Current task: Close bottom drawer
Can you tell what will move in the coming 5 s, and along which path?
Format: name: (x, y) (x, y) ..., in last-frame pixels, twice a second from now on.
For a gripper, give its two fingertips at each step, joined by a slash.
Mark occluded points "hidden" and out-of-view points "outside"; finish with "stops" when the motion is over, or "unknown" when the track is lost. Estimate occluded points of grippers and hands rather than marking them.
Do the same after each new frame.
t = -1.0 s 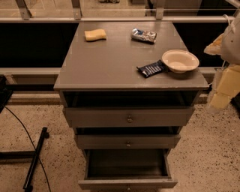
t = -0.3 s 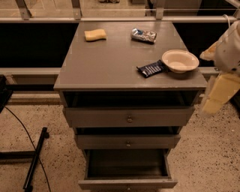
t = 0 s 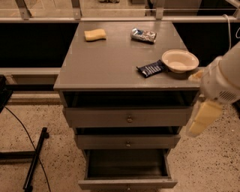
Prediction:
robot gripper with yellow fingers: (189, 79)/(190, 135) (179, 103)/(178, 153) (175, 109)/(175, 158) (171, 114)/(176, 163) (169, 119)/(177, 168) (162, 127)/(174, 173) (157, 138)/(173, 180) (154, 152)/(173, 189) (149, 156)/(170, 190) (156, 162)/(174, 190) (165, 172)/(178, 190)

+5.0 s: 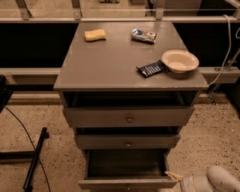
gray wooden drawer with knob: (127, 169) (127, 169) (127, 169) (127, 169) (127, 169) (127, 169) (127, 169) (127, 166) (127, 159) (127, 154) (127, 151)
robot gripper with yellow fingers: (165, 172)/(178, 190) (163, 175)/(174, 190) (160, 179)/(167, 190) (157, 185)/(161, 190) (156, 188)/(156, 190) (155, 188)/(155, 190) (152, 186)/(152, 188) (148, 181)/(148, 183) (143, 172)/(144, 174) (140, 166)/(141, 168) (140, 163)/(140, 165)

